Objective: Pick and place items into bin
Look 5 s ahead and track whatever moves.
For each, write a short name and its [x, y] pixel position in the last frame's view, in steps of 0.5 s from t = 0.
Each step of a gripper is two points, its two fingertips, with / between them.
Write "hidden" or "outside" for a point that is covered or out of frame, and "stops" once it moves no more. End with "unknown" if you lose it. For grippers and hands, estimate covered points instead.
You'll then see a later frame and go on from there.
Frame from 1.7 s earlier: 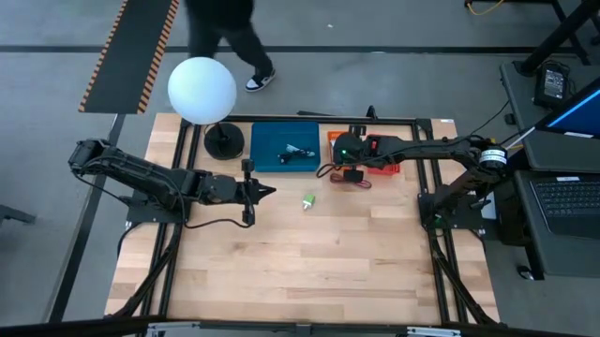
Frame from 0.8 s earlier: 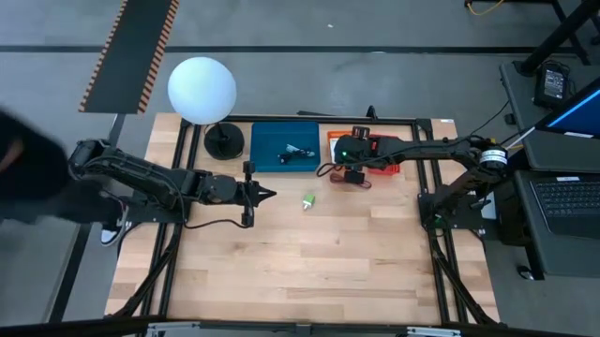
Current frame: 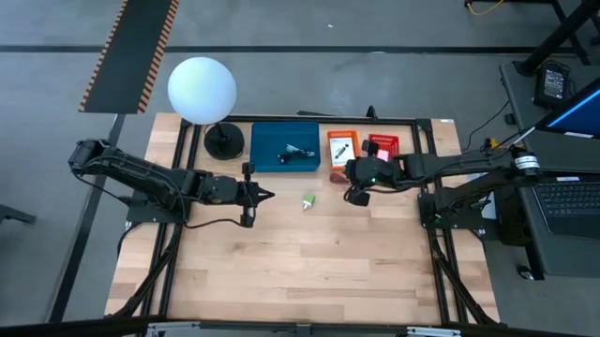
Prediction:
robot's left gripper: [275, 194]/[275, 194] [274, 204]/[274, 204] [282, 207]/[282, 208] [283, 209]/[283, 209] [283, 209]/[283, 209] [283, 209]/[283, 209] [283, 209]/[283, 209] [286, 208]/[286, 208] [284, 204]/[284, 204] [283, 201]/[283, 201] [292, 198]/[292, 198]
robot's right gripper: [344, 171]/[345, 167] [353, 188]/[354, 184] [355, 189]/[357, 184] [357, 190]/[359, 184] [356, 190]/[360, 179] [355, 192]/[358, 184] [356, 189]/[357, 188] [357, 190]/[357, 190] [353, 188]/[353, 188] [343, 187]/[343, 187] [343, 187]/[343, 187]

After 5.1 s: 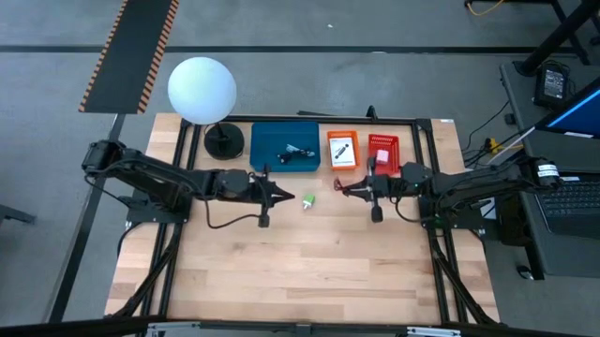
maroon coiled cable: [341, 187] [342, 186] [340, 186] [337, 186] [324, 187] [311, 188] [299, 189] [296, 188] [293, 188] [289, 184] [281, 175]
robot's left gripper: [294, 197]/[294, 197] [305, 186]/[305, 187] [305, 181]/[306, 190] [305, 179]/[306, 192] [306, 180]/[307, 193] [307, 182]/[306, 196] [306, 194]/[306, 195] [306, 195]/[306, 196] [305, 195]/[305, 196] [294, 181]/[294, 182] [287, 176]/[287, 177]
robot's right gripper: [343, 190]/[343, 190] [344, 190]/[344, 189] [344, 190]/[344, 189] [339, 190]/[339, 190] [322, 191]/[321, 191] [305, 194]/[305, 193] [305, 195]/[305, 194] [305, 197]/[304, 194] [310, 202]/[309, 189] [322, 200]/[321, 193] [339, 189]/[339, 189]

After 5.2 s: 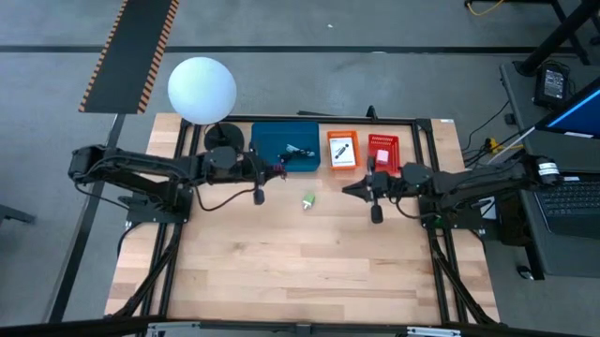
maroon coiled cable: [278, 171] [269, 150] [263, 142] [262, 140] [265, 142] [269, 144] [273, 148] [277, 150] [280, 150] stops
robot's left gripper: [286, 171]/[286, 172] [279, 146]/[280, 147] [271, 136]/[272, 137] [271, 135]/[272, 136] [277, 131]/[278, 132] [277, 129]/[277, 129] [278, 137]/[279, 138] [280, 144]/[280, 145] [279, 144]/[280, 147] [277, 141]/[280, 145] [283, 140]/[285, 143]
robot's right gripper: [342, 190]/[342, 189] [344, 184]/[344, 184] [344, 182]/[344, 182] [344, 182]/[344, 182] [344, 180]/[344, 180] stops

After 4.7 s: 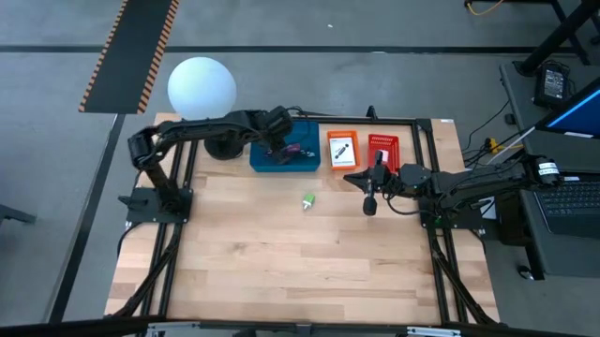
robot's left gripper: [280, 140]/[282, 144] [285, 149]/[286, 152] [288, 182]/[288, 182] [286, 206]/[286, 207] [298, 211]/[298, 211] [307, 204]/[307, 204] [308, 193]/[309, 196] [309, 194]/[314, 203] [308, 196]/[314, 204] stops

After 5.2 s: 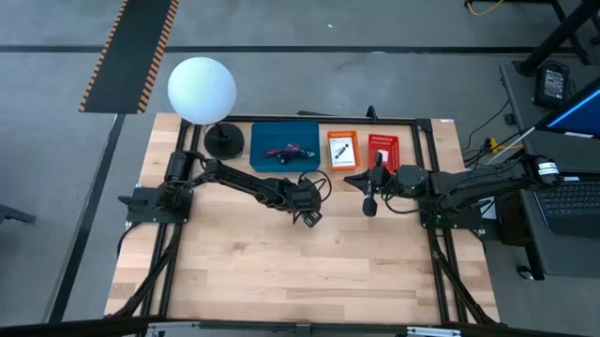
green and white charger plug: hidden hidden hidden hidden hidden [291, 193] [298, 191] [305, 189] [310, 189] stops
robot's left gripper: [306, 199]/[312, 206] [308, 200]/[314, 208] [309, 201]/[313, 208] [302, 193]/[305, 201] [289, 187]/[291, 196] [288, 192]/[290, 201] [303, 190]/[303, 199] [309, 186]/[309, 196] stops
robot's right gripper: [345, 179]/[345, 179] [345, 179]/[345, 178] [344, 178]/[344, 178] [345, 179]/[345, 179] [345, 179]/[345, 179] [345, 180]/[345, 180] [344, 186]/[344, 186] [338, 190]/[338, 190] [336, 188]/[336, 188] [335, 196]/[335, 188] [333, 199]/[332, 184]

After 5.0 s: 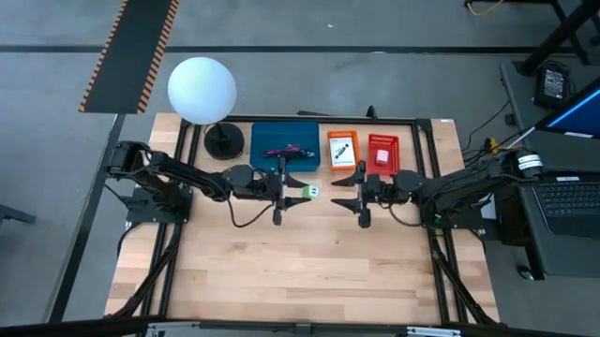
green and white charger plug: [310, 192] [317, 193] [317, 193] [317, 195] [317, 197] [318, 198] [328, 185] [351, 175] [365, 171] [376, 168] [382, 166]
robot's left gripper: [311, 188]/[310, 198] [318, 190]/[318, 200] [318, 190]/[317, 200] [318, 190]/[317, 201] [310, 189]/[309, 202] [304, 192]/[304, 196] [290, 194]/[290, 194] [285, 195]/[285, 196] stops
robot's right gripper: [333, 199]/[332, 184] [317, 199]/[317, 184] [318, 201]/[317, 191] [318, 202]/[317, 194] [318, 203]/[317, 195] [318, 204]/[317, 196] [326, 193]/[327, 186] [346, 177]/[349, 171] [370, 166]/[374, 162] [378, 166]/[383, 164] [380, 167]/[385, 165]

